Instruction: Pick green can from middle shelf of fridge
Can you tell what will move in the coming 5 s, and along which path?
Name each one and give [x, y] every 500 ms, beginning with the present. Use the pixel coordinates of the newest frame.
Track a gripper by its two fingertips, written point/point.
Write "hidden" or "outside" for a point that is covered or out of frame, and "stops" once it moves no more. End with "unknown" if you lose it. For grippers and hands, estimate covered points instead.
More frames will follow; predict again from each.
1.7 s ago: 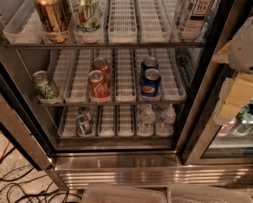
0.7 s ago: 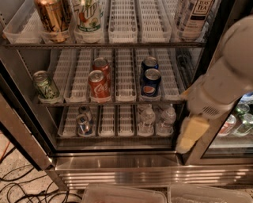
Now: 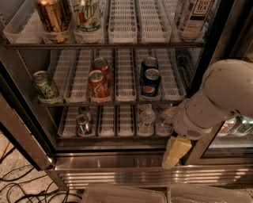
robot gripper: [166, 167]/[166, 112] [155, 165]/[162, 113] [143, 163]/[157, 113] [136, 161]/[157, 113] [139, 158]/[166, 113] [141, 154]/[176, 112] [138, 154]/[176, 112] [128, 158]/[167, 112] [111, 165]/[150, 112] [96, 170]/[134, 112] [89, 173]/[127, 112]

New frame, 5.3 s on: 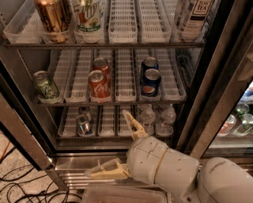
robot gripper: [87, 173]/[125, 112] [77, 166]/[118, 113] [69, 150]/[113, 107] [64, 134]/[109, 100] [59, 125]/[104, 92] [35, 132]/[87, 98] [9, 140]/[67, 101] [6, 140]/[63, 103] [2, 140]/[59, 105] [14, 134]/[67, 100] [18, 134]/[71, 101]

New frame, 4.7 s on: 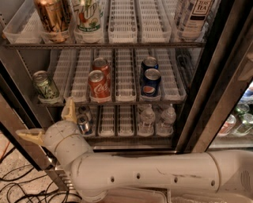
robot gripper: [18, 132]/[70, 99] [18, 135]/[72, 103] [21, 133]/[76, 105] [24, 129]/[79, 106] [23, 128]/[75, 103] [32, 122]/[67, 105] [41, 116]/[59, 108] [43, 113]/[55, 108] [36, 117]/[61, 105] [30, 121]/[67, 102] [30, 117]/[68, 97]

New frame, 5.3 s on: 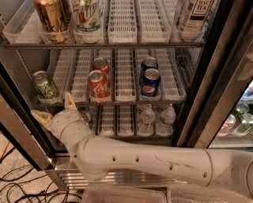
green can: [46, 86] [46, 86] [46, 86] [45, 86] [45, 86] [45, 86] [44, 83] [43, 79] [43, 86] [44, 94] [46, 101]
robot gripper: [32, 112]/[68, 93] [30, 105]/[65, 85] [26, 99]/[59, 80] [28, 94]/[56, 79] [32, 91]/[54, 79] [32, 90]/[54, 78] [31, 87]/[53, 76] [30, 84]/[52, 71] [30, 92]/[52, 78] [30, 100]/[52, 86] [33, 108]/[54, 92]

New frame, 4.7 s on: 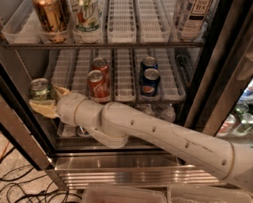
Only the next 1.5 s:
green can: [44, 96] [47, 104] [50, 112] [52, 117]
robot gripper: [30, 103]/[52, 88] [34, 111]/[55, 94] [37, 119]/[58, 100] [40, 124]/[60, 104]

